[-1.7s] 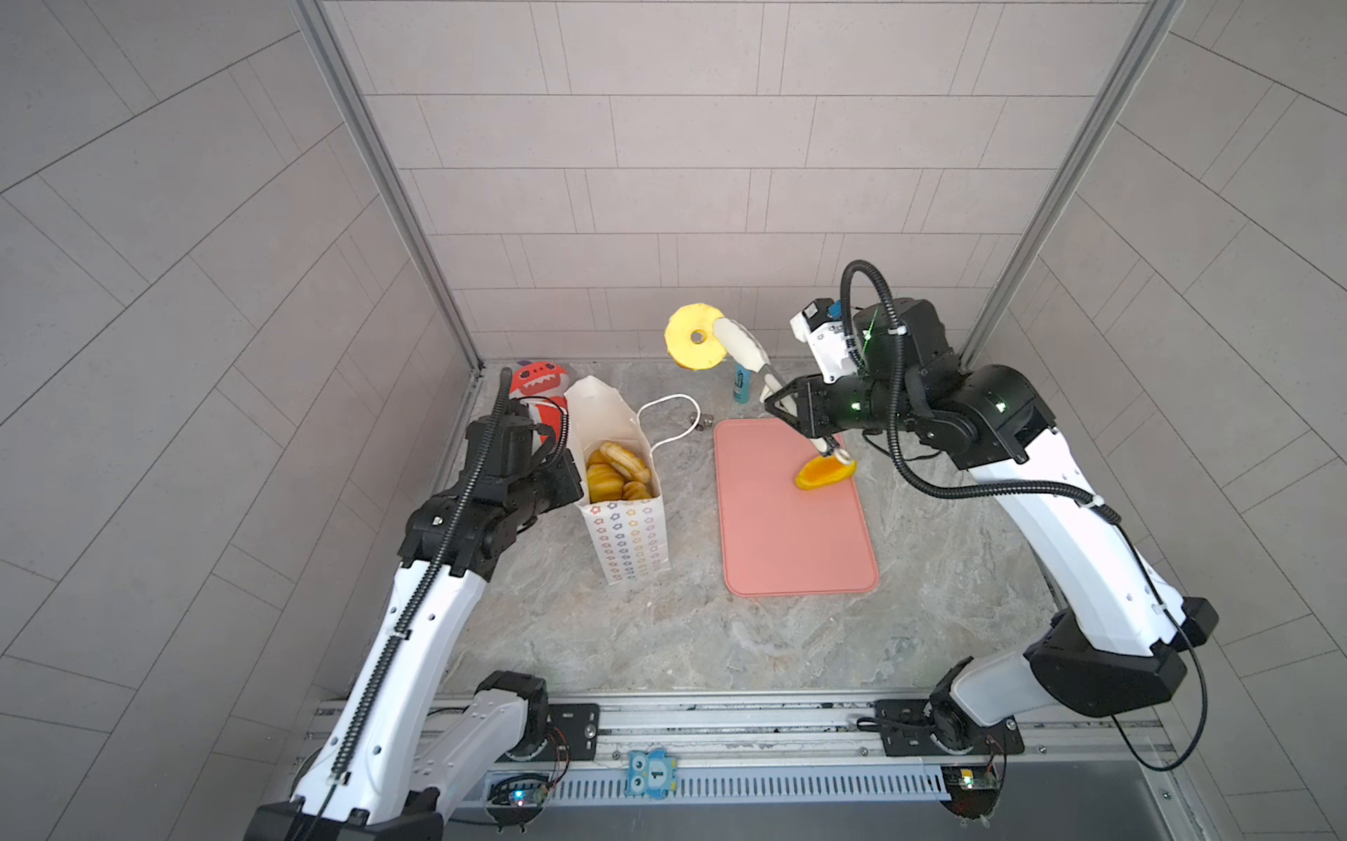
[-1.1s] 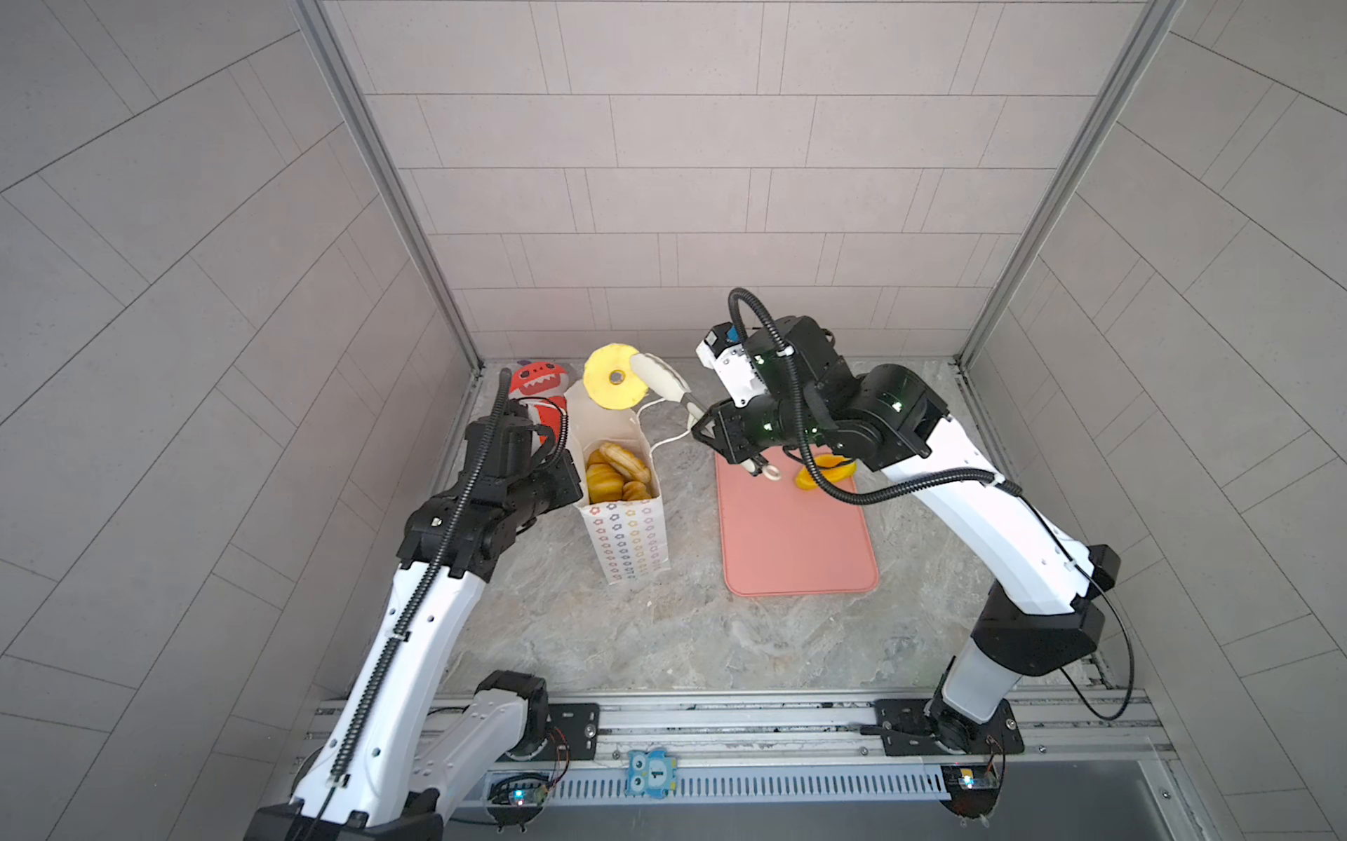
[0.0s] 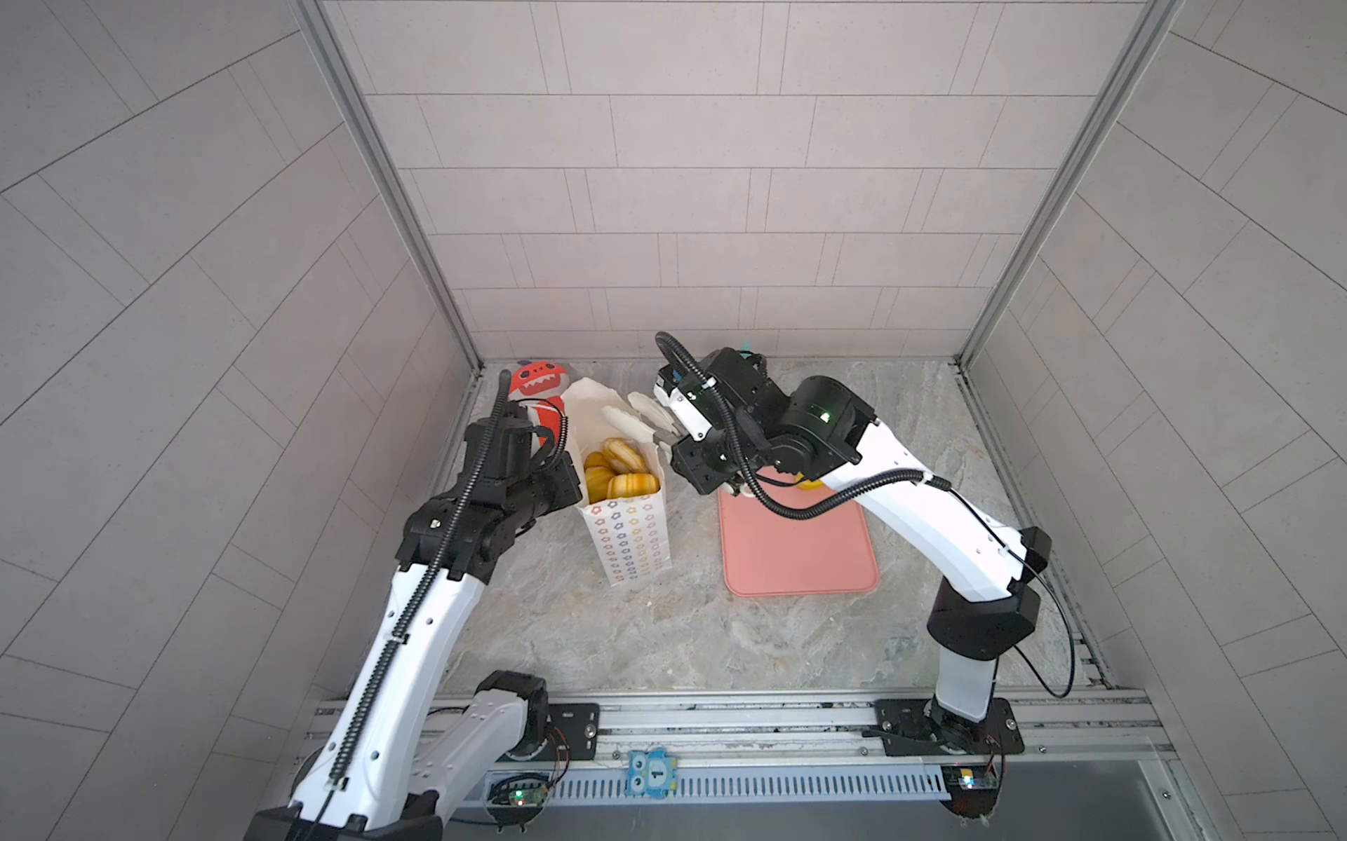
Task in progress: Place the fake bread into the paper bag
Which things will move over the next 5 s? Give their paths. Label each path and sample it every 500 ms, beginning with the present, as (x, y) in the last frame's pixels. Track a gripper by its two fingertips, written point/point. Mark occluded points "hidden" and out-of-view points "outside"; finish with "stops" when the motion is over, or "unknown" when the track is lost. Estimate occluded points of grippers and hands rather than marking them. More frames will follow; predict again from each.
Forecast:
white-tipped tongs: (678, 442) (678, 434) (709, 411) (792, 384) (852, 405) (869, 446) (867, 479) (862, 491) stops
right gripper: (673, 456)/(692, 437) (676, 448)/(696, 429) (706, 427)/(730, 411) (785, 401)/(813, 389) (843, 421)/(869, 410) (860, 460)/(879, 450) (857, 492)/(876, 481) (850, 502)/(870, 491) stops

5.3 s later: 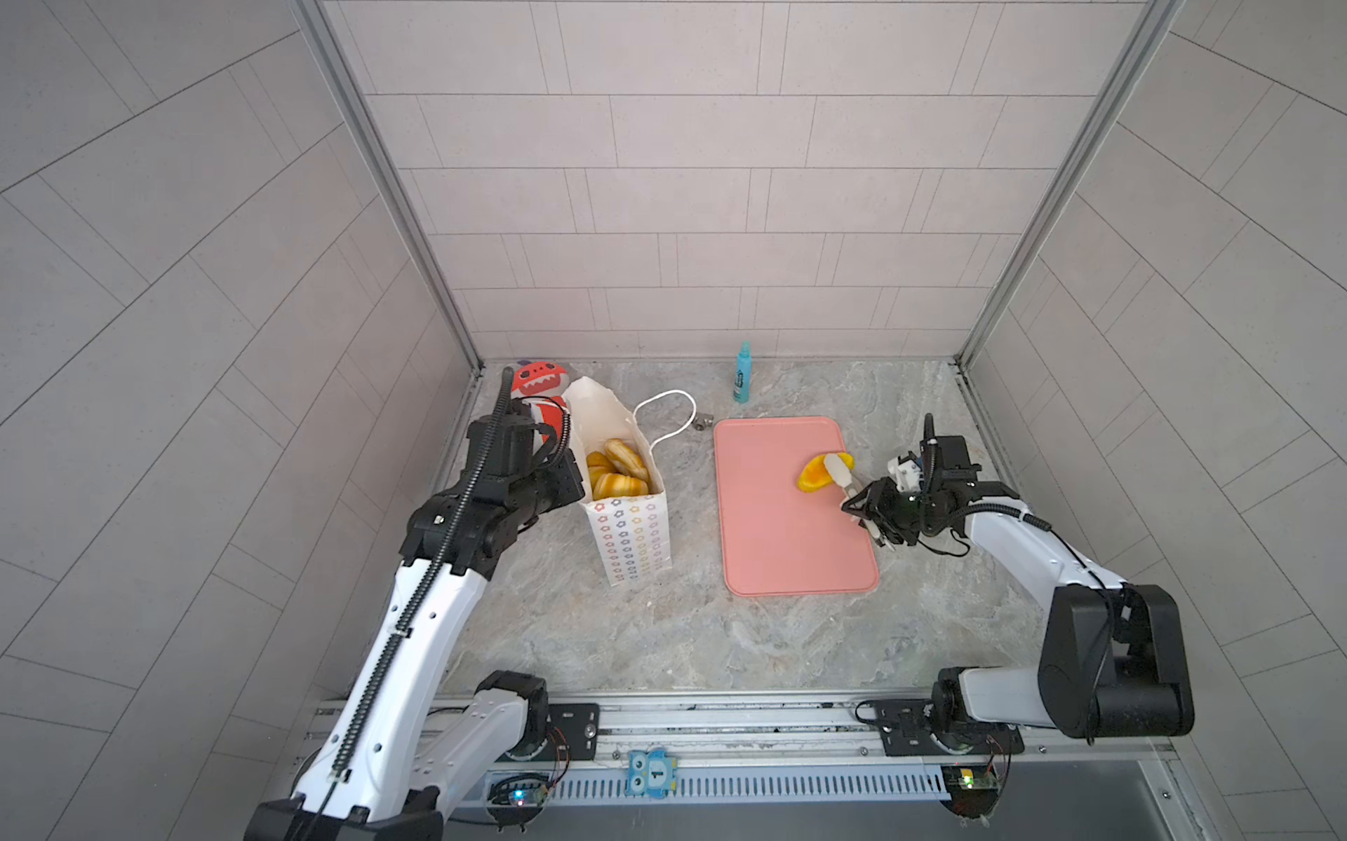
orange oval bread: (825, 469) (825, 468) (827, 461) (834, 431) (836, 399) (819, 370) (803, 340) (771, 333) (712, 344) (629, 385) (600, 423)
white-tipped tongs: (859, 496) (858, 495) (858, 489) (866, 464) (871, 437) (861, 416) (850, 394) (822, 387) (774, 395) (699, 425) (665, 448)
left gripper: (568, 456)/(577, 460) (569, 456)/(578, 460) (570, 456)/(579, 460) (570, 456)/(579, 460) (570, 456)/(579, 460) (570, 456)/(579, 460) (570, 456)/(579, 460) (569, 456)/(577, 460) (566, 456)/(575, 460) (553, 456)/(570, 467) (530, 456)/(553, 469)
right gripper: (846, 507)/(865, 498) (845, 506)/(863, 497) (846, 500)/(863, 492) (853, 474)/(871, 468) (859, 450)/(878, 444) (850, 430)/(870, 423) (841, 410)/(861, 402) (818, 406)/(838, 397) (772, 415)/(791, 403) (701, 439)/(718, 427) (669, 463)/(684, 450)

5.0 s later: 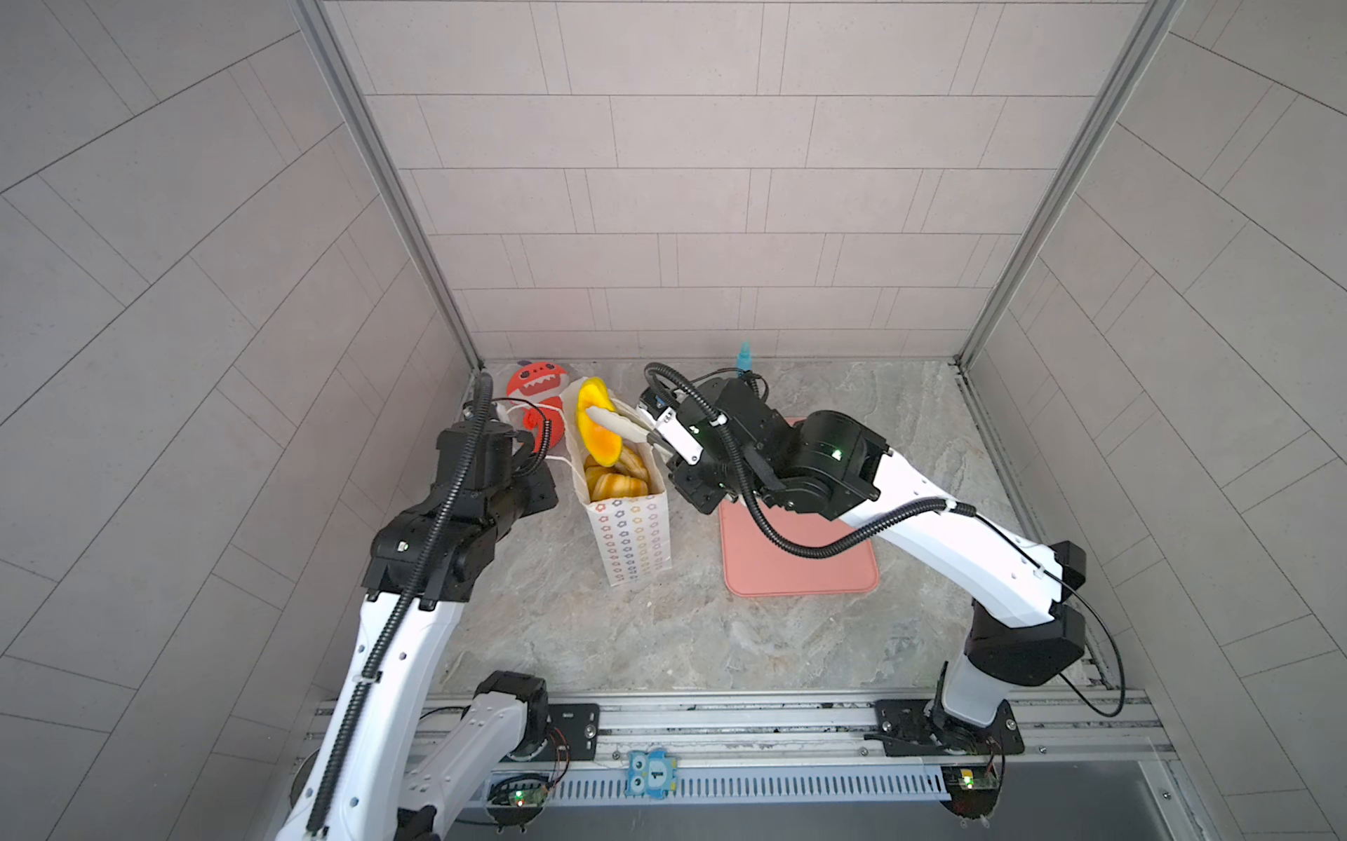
orange oval bread: (600, 423) (600, 433) (611, 450) stops
white-tipped tongs: (665, 448) (663, 456) (662, 452) (745, 423) (893, 381) (904, 407) (907, 440) (899, 460) stops
left gripper: (530, 456)/(553, 469) (486, 452)/(511, 467) (471, 448)/(499, 464) (460, 446)/(490, 463) (455, 445)/(487, 464) (458, 445)/(492, 463) (469, 449)/(505, 466) (480, 455)/(517, 471) (498, 462)/(535, 476) (518, 470)/(558, 482) (528, 475)/(570, 486)
right gripper: (669, 463)/(684, 450) (665, 469)/(680, 456) (666, 469)/(684, 452) (745, 441)/(768, 427) (882, 397)/(911, 391) (891, 418)/(919, 415) (890, 448)/(920, 446) (881, 467)/(914, 465) (884, 474)/(924, 475) (884, 492)/(927, 494) (871, 500)/(918, 502)

